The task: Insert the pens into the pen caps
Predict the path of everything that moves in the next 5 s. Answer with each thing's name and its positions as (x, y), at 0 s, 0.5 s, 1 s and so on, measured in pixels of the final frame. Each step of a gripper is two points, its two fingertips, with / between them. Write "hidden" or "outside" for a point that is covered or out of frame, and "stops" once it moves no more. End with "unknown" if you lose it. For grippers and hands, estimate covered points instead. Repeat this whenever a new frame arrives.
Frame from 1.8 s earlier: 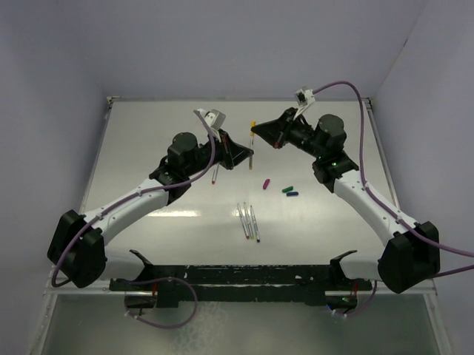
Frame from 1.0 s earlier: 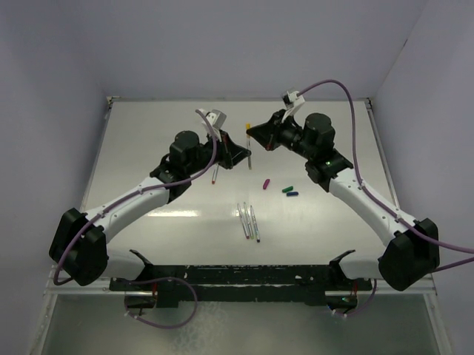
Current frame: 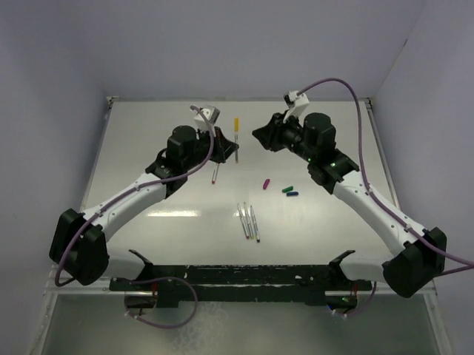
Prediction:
yellow pen cap: (236, 124) hidden hidden hidden hidden hidden (230, 154) stops
white pen with yellow end: (236, 142) (232, 157) (228, 165) stops
robot's left gripper: (237, 145)/(237, 145) (233, 161)/(233, 161) (228, 167)/(228, 167) (227, 167)/(227, 168) (223, 167)/(230, 168) (224, 153)/(234, 155) (234, 200)/(244, 205) (233, 205)/(243, 210) (234, 210)/(244, 215) (235, 213)/(244, 217) (237, 215)/(241, 217)
robot's right gripper: (254, 131)/(258, 130) (277, 128)/(283, 127) (279, 136)/(285, 136) (279, 136)/(286, 136) (278, 139)/(285, 139) (279, 140)/(285, 140) (281, 149)/(287, 149) stops

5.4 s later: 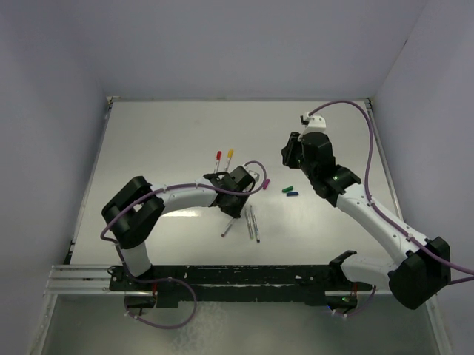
white pen with magenta end: (233, 222) (232, 222) (229, 221) (228, 220) (224, 217) (221, 213) (218, 212) (218, 212) (219, 211) (219, 208) (220, 206)
robot's left gripper: (236, 215)/(238, 217) (229, 218)/(233, 220) (230, 221)/(230, 221) (229, 217)/(229, 217) (222, 206)/(222, 206) stops
robot's right gripper: (283, 150)/(289, 150) (283, 150)/(289, 150) (283, 150)/(289, 150) (280, 157)/(280, 157) (270, 173)/(278, 173) (265, 175)/(273, 176) (264, 178)/(272, 179) (263, 181)/(271, 182) (260, 183)/(267, 183) (264, 181)/(265, 181) (263, 181)/(263, 181)

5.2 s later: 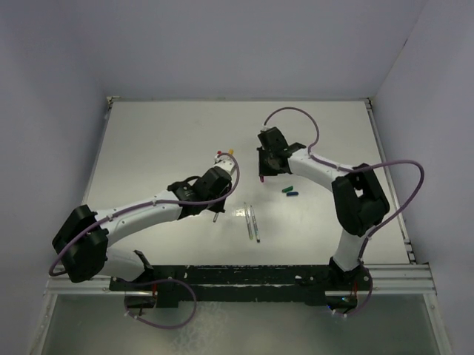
white pen with magenta end: (221, 205) (236, 177) (253, 153) (256, 153) (259, 153) (258, 152) (254, 149) (247, 146) (242, 150) (239, 158) (236, 166)
magenta pen cap: (261, 177) (268, 146) (273, 120) (269, 122) (265, 124) (260, 129) (253, 129) (247, 127) (243, 132) (241, 141) (238, 149)
robot's left gripper: (222, 202)/(222, 202) (240, 178)/(240, 178) (255, 153)/(255, 153) (261, 153)/(261, 153) (262, 153)/(262, 153) (260, 151)/(260, 151) (256, 147)/(256, 147) (247, 142)/(247, 142) (243, 144)/(243, 144) (235, 155)/(235, 155) (237, 165)/(237, 165)
robot's right gripper: (262, 173)/(262, 173) (267, 130)/(267, 130) (274, 116)/(274, 116) (268, 117)/(268, 117) (266, 119)/(266, 119) (261, 126)/(261, 126) (251, 129)/(251, 129) (246, 126)/(246, 126) (243, 128)/(243, 128) (246, 125)/(255, 121) (270, 122)/(282, 121)

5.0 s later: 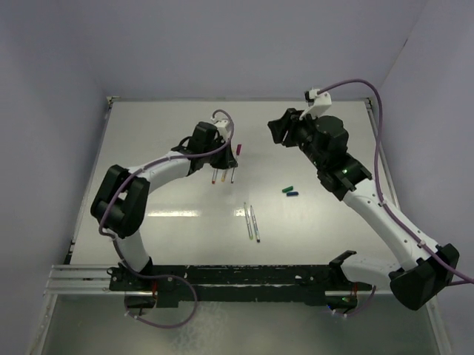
white pen with blue end: (255, 224) (255, 224) (255, 224) (255, 224) (255, 224) (255, 224) (255, 224) (255, 224) (255, 224) (256, 223) (269, 218)
robot's left gripper: (237, 165)/(237, 165) (235, 164)/(235, 164) (235, 168)/(236, 168) (235, 166)/(241, 166) (227, 155)/(235, 155) (213, 187)/(222, 189) (203, 201)/(212, 204) stops
robot's right gripper: (270, 122)/(282, 120) (276, 138)/(288, 138) (270, 143)/(281, 143) (265, 148)/(276, 147) (263, 169)/(272, 167) (248, 196)/(257, 193) (243, 213)/(249, 210) (241, 214)/(246, 210) (243, 217)/(247, 214) (245, 215)/(247, 214) (242, 215)/(242, 215)

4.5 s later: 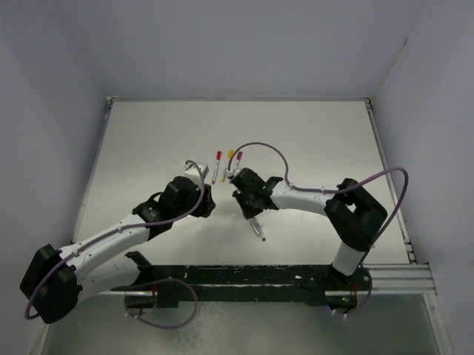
white pen with light green end: (250, 220) (246, 220) (251, 179) (249, 170) (247, 163) (247, 162) (240, 172) (234, 181) (230, 187) (231, 190) (232, 191)
white pen with blue end: (256, 223) (269, 217) (281, 211) (287, 207) stops
robot's left gripper: (205, 201)/(215, 204) (204, 202)/(214, 205) (212, 193)/(223, 198) (238, 177)/(248, 183) (246, 169)/(255, 174) (251, 170)/(251, 170) (242, 179)/(242, 179) (233, 191)/(233, 191) (231, 196)/(231, 196) stops
robot's right gripper: (245, 215)/(247, 214) (242, 215)/(242, 215) (248, 173)/(248, 173) (248, 157)/(248, 157) (247, 156)/(247, 156) (246, 156)/(249, 155) (262, 146)/(281, 148) (280, 162)/(293, 167) (280, 178)/(291, 182) (283, 182)/(293, 186) (284, 182)/(293, 186)

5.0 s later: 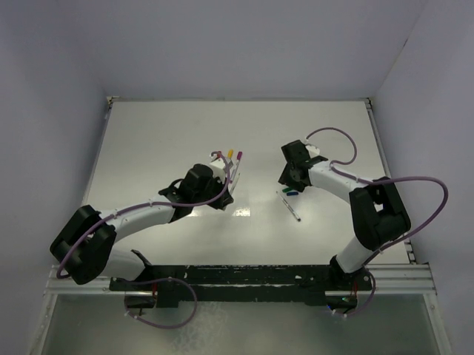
white pen with light green end: (232, 192) (232, 192) (232, 192) (232, 192) (231, 191) (231, 190) (231, 190) (241, 180) (251, 169) (257, 164) (258, 164)
green pen cap: (287, 189) (287, 189) (287, 189) (286, 189) (285, 188) (285, 187) (285, 187) (279, 165) (272, 142) (268, 131) (267, 129)
robot's left gripper: (232, 199)/(232, 199) (232, 200)/(232, 200) (232, 200)/(232, 200) (232, 199)/(232, 199) (231, 199)/(231, 199) (231, 199)/(231, 199) (231, 198)/(231, 198) (234, 193)/(234, 193) (251, 178)/(251, 178) (260, 174)/(260, 174) (260, 173)/(260, 173)
robot's right gripper: (284, 183)/(293, 187) (285, 183)/(293, 187) (285, 186)/(293, 190) (286, 186)/(288, 187) (286, 185)/(287, 186) (284, 184)/(288, 186) (286, 185)/(286, 185) (280, 175)/(280, 175) (274, 136)/(274, 136) (269, 127)/(269, 127) (268, 127)/(268, 127)

